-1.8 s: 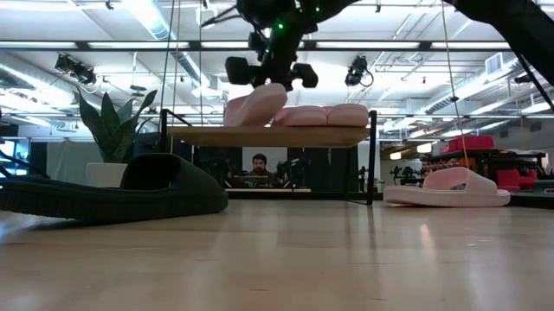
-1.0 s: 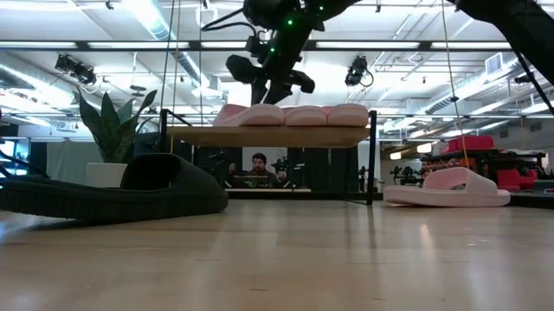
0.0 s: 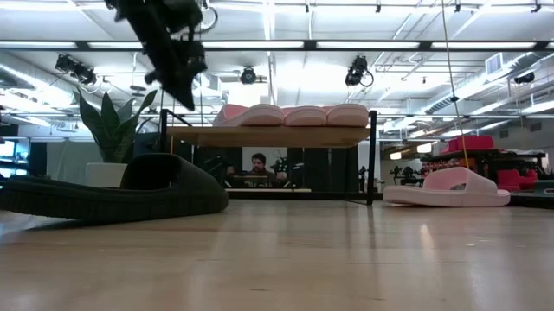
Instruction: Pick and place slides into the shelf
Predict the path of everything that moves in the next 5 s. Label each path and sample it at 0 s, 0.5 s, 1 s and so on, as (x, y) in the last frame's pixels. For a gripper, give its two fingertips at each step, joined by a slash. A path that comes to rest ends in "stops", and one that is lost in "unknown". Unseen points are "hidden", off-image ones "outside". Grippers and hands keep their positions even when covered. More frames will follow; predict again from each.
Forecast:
pink slide: (248, 116) (248, 116) (261, 115) stops
robot's left gripper: (195, 109)/(195, 109) (210, 129)/(210, 129) (233, 132)/(233, 132) (230, 122)/(230, 122) (220, 54)/(220, 54) (216, 23)/(217, 22) (215, 27)/(215, 26) (208, 39)/(208, 38) (204, 44)/(204, 43) stops
robot's right gripper: outside (300, 4)/(300, 4) (303, 11)/(303, 11) (320, 19)/(320, 19) (379, 66)/(379, 66) (447, 147)/(449, 144) (437, 168)/(442, 158) (451, 169)/(454, 158) (468, 182)/(472, 170) (451, 171)/(458, 161) (444, 170)/(451, 160)

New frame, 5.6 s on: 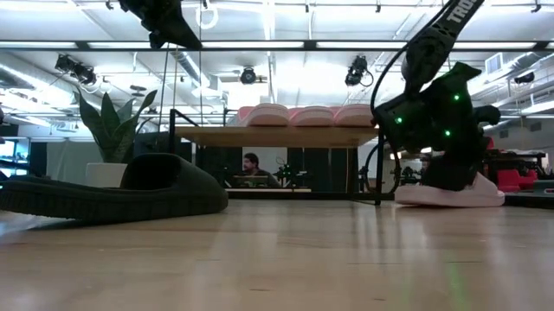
pink slide: (449, 189) (388, 126) (318, 53) (251, 22) (217, 60) (213, 95) (214, 104) (216, 109) stops
robot's left gripper: (200, 48)/(201, 47) (201, 43)/(202, 42) (203, 18)/(200, 13) (193, 34)/(189, 28) outside outside outside outside (162, 5)/(162, 4) (184, 41)/(184, 41) (210, 96)/(210, 96)
robot's right gripper: (471, 183)/(474, 175) (471, 163)/(471, 162) (345, 44)/(346, 44) (258, 9)/(259, 9) (231, 63)/(231, 63) (220, 87)/(220, 86) (232, 103)/(233, 102) (233, 108)/(238, 103) (233, 90)/(238, 86) (243, 74)/(247, 73) (271, 33)/(274, 32)

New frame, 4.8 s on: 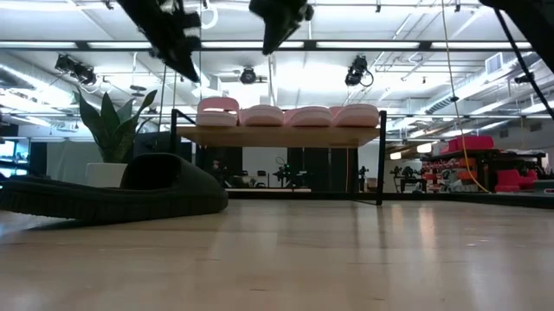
black slide: (113, 191) (113, 191) (113, 191) (113, 191) (113, 191) (113, 191) (113, 191) (113, 191) (113, 191) (113, 191) (128, 189)
robot's left gripper: (198, 81)/(198, 81) (210, 109)/(211, 109) (215, 118)/(215, 118) (215, 121)/(215, 121) (213, 126)/(213, 126) (213, 95)/(213, 95) (166, 41)/(166, 41) (136, 98)/(129, 94) (161, 142)/(152, 143) (166, 150)/(144, 155) (175, 164)/(164, 171)
robot's right gripper: (264, 53)/(268, 51) (280, 18)/(283, 18) (279, 25)/(282, 25) (279, 25)/(282, 25) (280, 25)/(282, 25) (294, 37)/(297, 37) (327, 111)/(329, 109) (340, 80)/(341, 79) (352, 69)/(353, 69) (354, 67)/(355, 68) (349, 64)/(350, 64)

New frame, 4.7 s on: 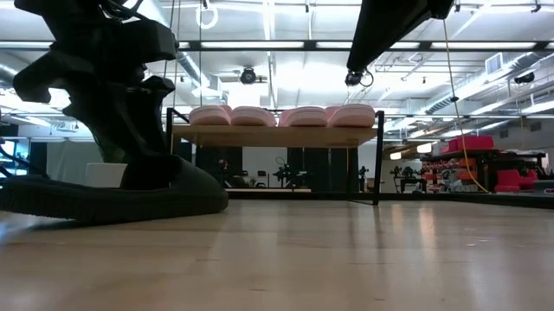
black slide: (113, 191) (165, 151) (258, 117) (326, 160) (355, 177) (365, 187) (364, 191) stops
robot's left gripper: (163, 149)/(141, 154) (185, 167)/(182, 174) (281, 104)/(281, 104) (315, 165)/(321, 168) (327, 148)/(340, 151) (329, 151)/(340, 154) (324, 121)/(330, 124) (230, 40)/(230, 36) (189, 1)/outside outside (183, 0)/outside
robot's right gripper: (353, 67)/(354, 67) (351, 62)/(352, 63) (359, 54)/(360, 54) outside (382, 15)/(382, 17) (406, 96)/(407, 96) (435, 139)/(433, 139) (381, 107)/(381, 107) (432, 112)/(432, 112) (384, 177)/(383, 175) (363, 171)/(357, 163)

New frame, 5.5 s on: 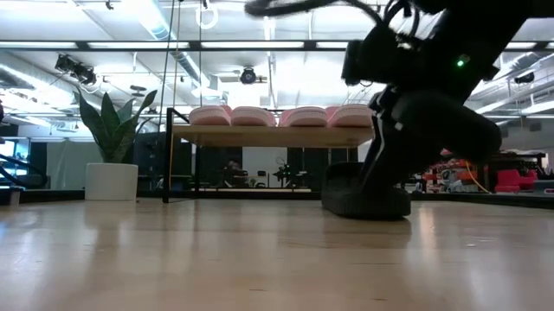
black slide: (364, 191) (365, 191) (361, 181) (351, 169) (344, 178) (341, 186) stops
robot's left gripper: (183, 1)/outside (181, 3)/outside (180, 4)/outside (180, 4)/outside (179, 4)/outside (176, 7)/(176, 1) (173, 9)/(173, 4) (164, 15)/(165, 10) (163, 16)/(163, 11) stops
robot's right gripper: (364, 191)/(361, 181) (368, 197)/(364, 188) (371, 212)/(370, 207) (337, 174)/(337, 173) (334, 192)/(334, 191) (337, 197)/(336, 193) (327, 191)/(325, 183) (366, 182)/(364, 177) (534, 143)/(523, 148) outside outside

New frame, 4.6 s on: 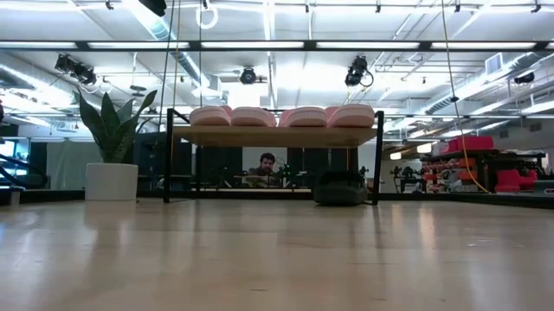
black slide: hidden hidden hidden hidden hidden (448, 92) (265, 93) (285, 167) (287, 175) (290, 182) (290, 183)
robot's right gripper: outside outside outside outside outside outside (248, 36)/(248, 36) (270, 150)/(270, 150) (283, 166)/(285, 165) (277, 169)/(283, 165) (306, 155)/(309, 149)

